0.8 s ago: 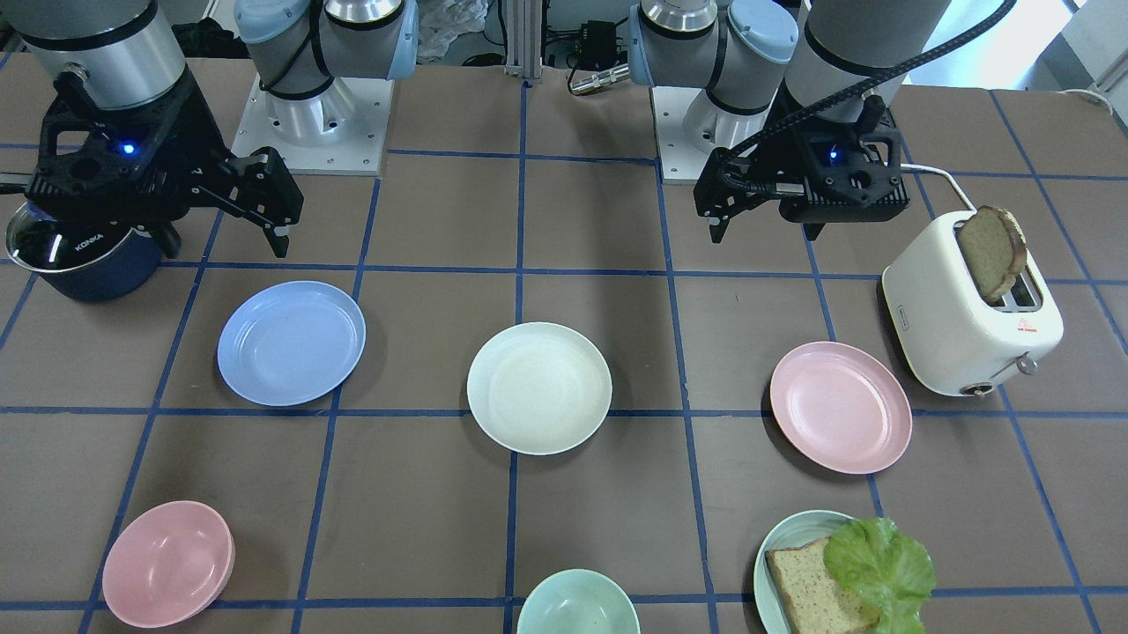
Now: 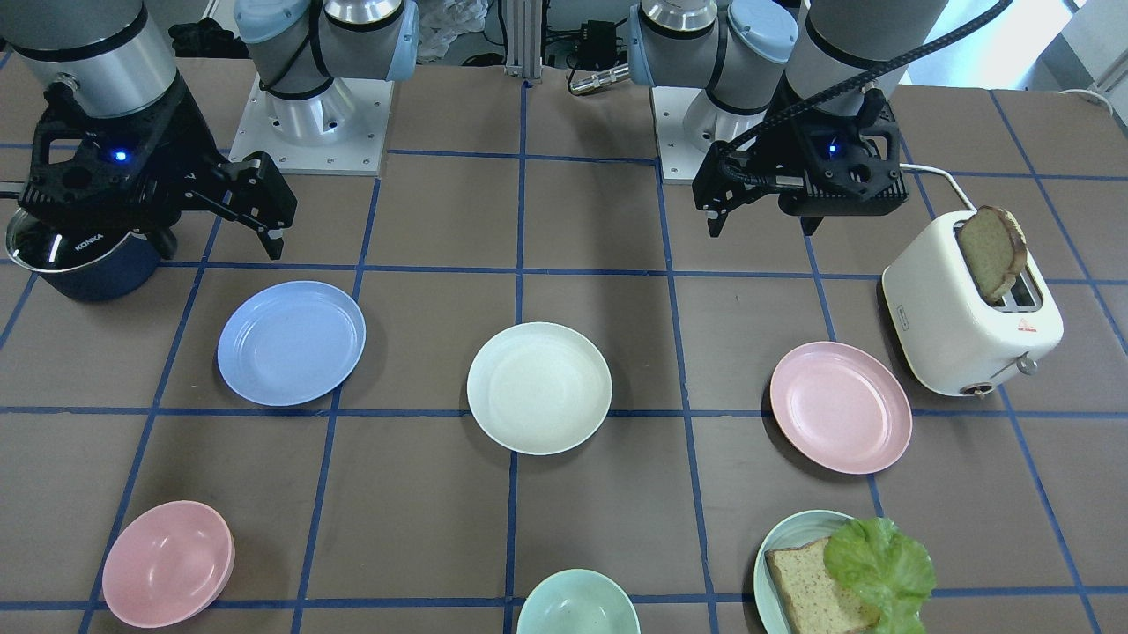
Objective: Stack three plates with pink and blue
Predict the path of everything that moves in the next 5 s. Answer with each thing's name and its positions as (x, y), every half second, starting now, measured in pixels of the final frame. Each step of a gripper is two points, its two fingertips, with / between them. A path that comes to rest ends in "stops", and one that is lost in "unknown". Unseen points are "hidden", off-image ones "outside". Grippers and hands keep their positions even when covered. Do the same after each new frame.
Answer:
blue plate: (291, 342) (291, 342) (291, 342) (291, 342) (294, 342) (297, 342) (296, 344) (289, 349) (273, 358) (262, 365) (257, 370)
pink plate: (841, 407) (841, 407) (841, 407) (840, 409) (838, 419) (836, 429) (773, 430) (683, 419) (581, 392) (546, 385) (541, 387)
robot's left gripper: (800, 231)/(715, 233) (802, 254)/(721, 258) (822, 348)/(749, 352) (827, 416)/(765, 420) (796, 428)/(766, 430) (778, 428)/(773, 429) (721, 434)/(717, 435) (591, 415)/(587, 415) (488, 379)/(485, 379) (487, 375)/(472, 375) (579, 375)/(512, 376)
robot's right gripper: (278, 254)/(180, 254) (282, 253)/(185, 253) (251, 278)/(167, 273) (230, 324)/(169, 320) (252, 357)/(204, 354) (256, 351)/(227, 350) (247, 345)/(240, 345) (231, 342)/(225, 342) (210, 347)/(206, 347) (195, 350)/(191, 350) (196, 352)/(193, 351)

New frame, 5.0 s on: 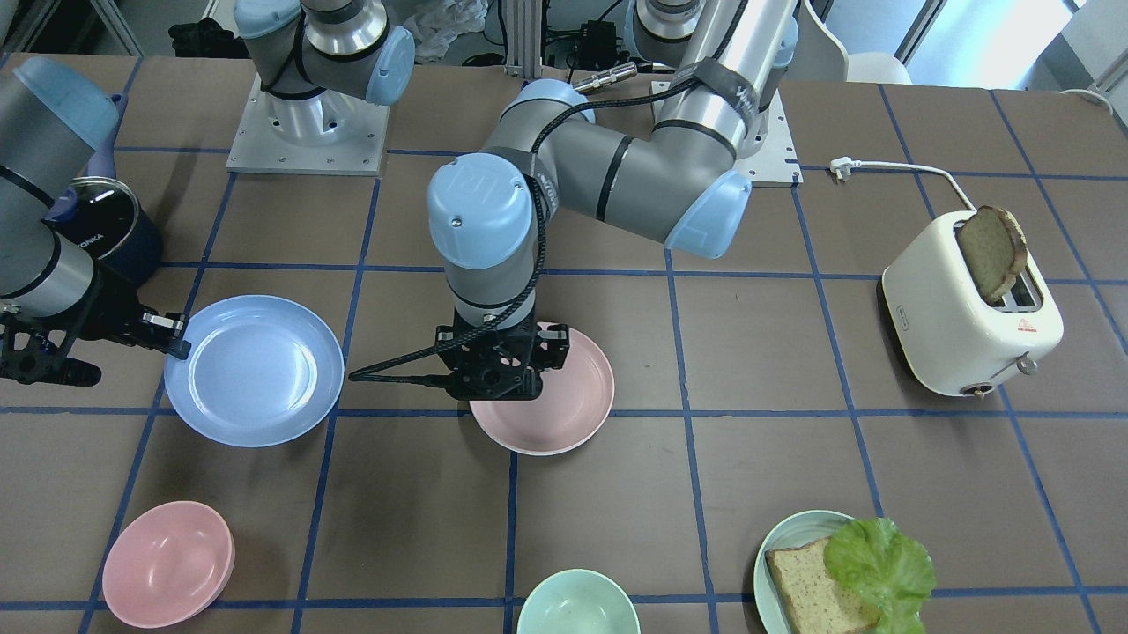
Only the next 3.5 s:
blue plate: (254, 370) (357, 375) (461, 379) (506, 383) (535, 387) stops
robot's left gripper: (574, 376)/(509, 377) (733, 332)/(650, 337) (777, 253)/(692, 258) (781, 224)/(697, 230) (795, 205)/(709, 211) (799, 195)/(713, 202) (796, 201)/(710, 208) (793, 206)/(708, 213)
robot's right gripper: (195, 352)/(191, 352) (293, 338)/(289, 338) (402, 343)/(399, 342) (469, 354)/(466, 353) (466, 367)/(446, 363) (375, 383)/(306, 371) (316, 303)/(232, 296) (290, 254)/(195, 255)

